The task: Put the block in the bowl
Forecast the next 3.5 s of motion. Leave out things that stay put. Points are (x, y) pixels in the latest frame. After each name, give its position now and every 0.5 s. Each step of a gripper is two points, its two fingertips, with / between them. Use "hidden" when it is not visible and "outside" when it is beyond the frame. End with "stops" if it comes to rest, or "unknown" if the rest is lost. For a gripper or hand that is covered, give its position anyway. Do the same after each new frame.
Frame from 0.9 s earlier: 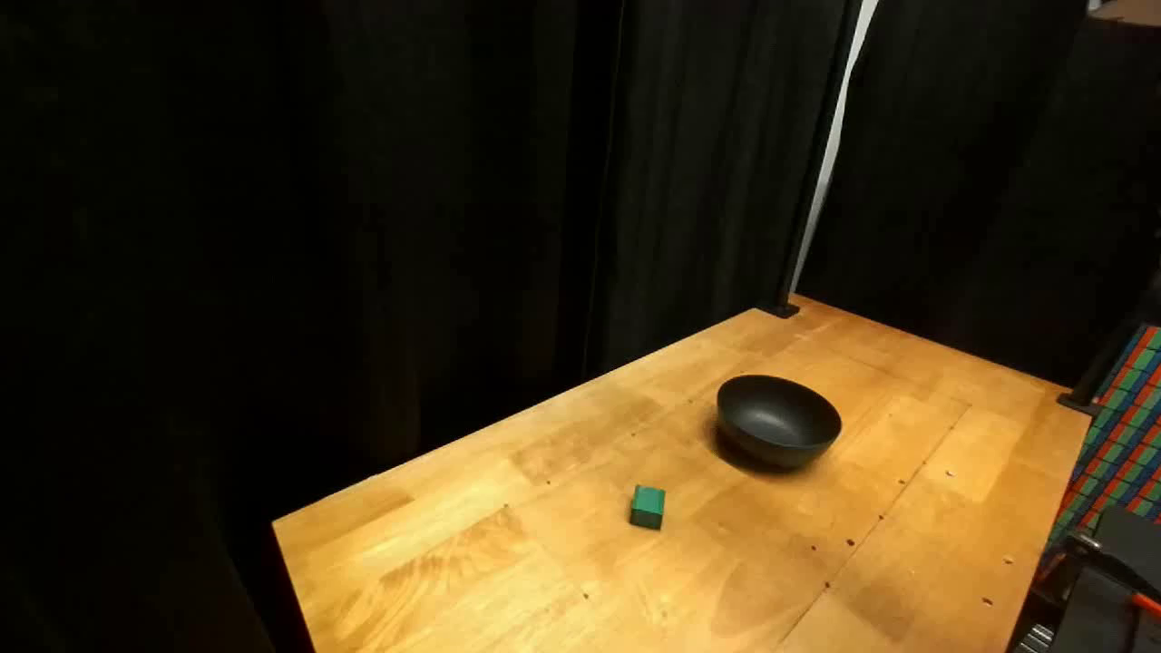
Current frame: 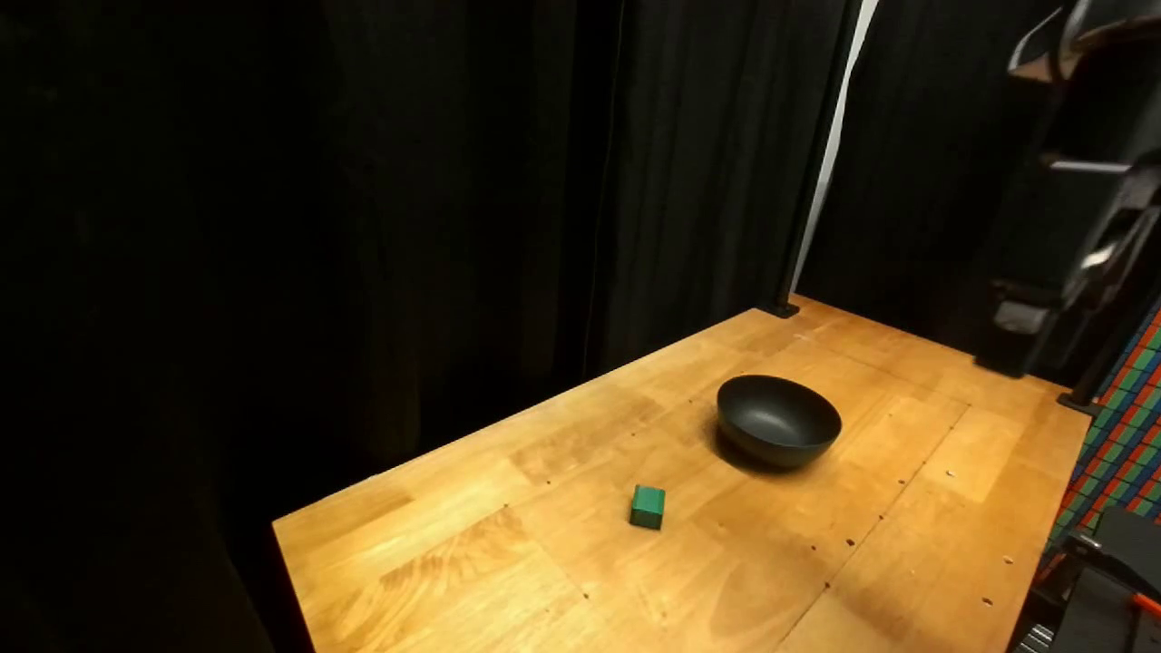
green block: (648, 508) (648, 508) (648, 508) (648, 508) (648, 508) (670, 486) (707, 449) (744, 411)
gripper: (1040, 357)/(1003, 367) (826, 429)/(769, 456) (752, 446)/(694, 470) (697, 476)/(637, 494) (674, 491)/(615, 509) (651, 507)/(624, 516) (684, 443)/(655, 449) (763, 355)/(734, 362)

